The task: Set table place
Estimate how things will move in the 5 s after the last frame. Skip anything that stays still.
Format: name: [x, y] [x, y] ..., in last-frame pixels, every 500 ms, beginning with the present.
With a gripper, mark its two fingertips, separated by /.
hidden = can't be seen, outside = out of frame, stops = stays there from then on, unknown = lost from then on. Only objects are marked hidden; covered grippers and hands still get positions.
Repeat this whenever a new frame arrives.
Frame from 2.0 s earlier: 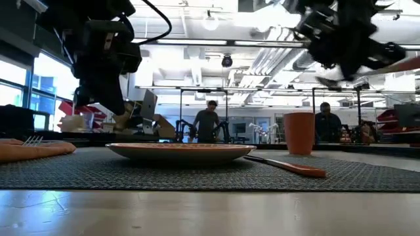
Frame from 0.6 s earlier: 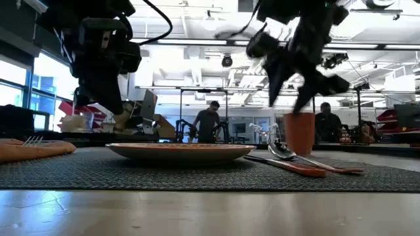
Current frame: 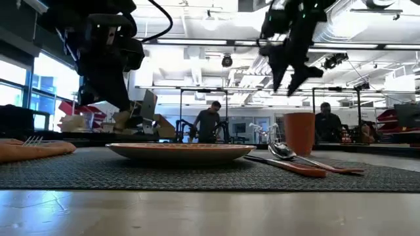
orange cloth napkin: [33, 151] [33, 151] [33, 151] [33, 151] [33, 151] [33, 151] [33, 151] [33, 151] [32, 151] [37, 142] [41, 146]
orange-handled knife: [285, 166] [285, 166] [285, 166] [285, 166] [285, 166] [285, 166] [285, 166] [285, 166] [292, 166] stops
left gripper: [124, 111]/[129, 109] [123, 111]/[128, 109] [122, 111]/[128, 109] [121, 111]/[127, 109] [75, 124]/[84, 122] [28, 138]/[42, 136] [10, 147]/[23, 144] [10, 152]/[20, 150] [13, 150]/[20, 149] [54, 133]/[60, 132] [35, 120]/[39, 118]
right gripper: [274, 92]/[288, 96] [276, 98]/[287, 101] [279, 104]/[285, 106] [281, 110]/[284, 110] [270, 101]/[277, 102] [260, 91]/[270, 94] [255, 87]/[268, 91] [255, 87]/[267, 91] [255, 87]/[267, 91] [249, 86]/[261, 91] [251, 84]/[263, 89]

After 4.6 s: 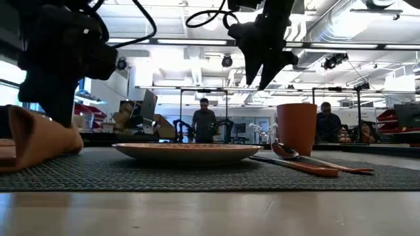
orange cloth napkin: [38, 140] [42, 148] [45, 153] [47, 153] stops
metal fork: hidden hidden [9, 157] hidden [62, 146] stops
left gripper: [64, 129]/[70, 128] [28, 118]/[31, 115] [3, 117]/[6, 114] [23, 149]/[35, 147] [68, 123]/[74, 122] [128, 55]/[132, 53] [156, 28]/[160, 25] [161, 27]/[164, 23] [153, 22]/[157, 18] [143, 21]/[146, 16] [121, 35]/[123, 30]
right gripper: [248, 85]/[260, 90] [251, 84]/[264, 89] [254, 83]/[266, 88] [255, 81]/[267, 85] [267, 67]/[278, 74] [310, 32]/[313, 48] [333, 15]/[338, 22] [340, 15]/[350, 6] [338, 35]/[343, 33] [337, 51]/[338, 56] [337, 51]/[338, 56]

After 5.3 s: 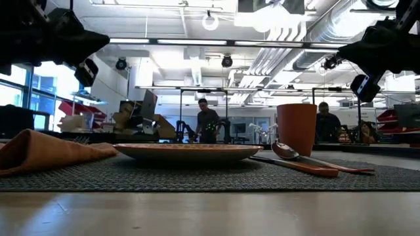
left gripper: [108, 43]/[110, 38] [104, 69]/[106, 66] [102, 73]/[104, 69] [100, 66]/[103, 62] [98, 53]/[101, 49] [97, 43]/[99, 38] stops

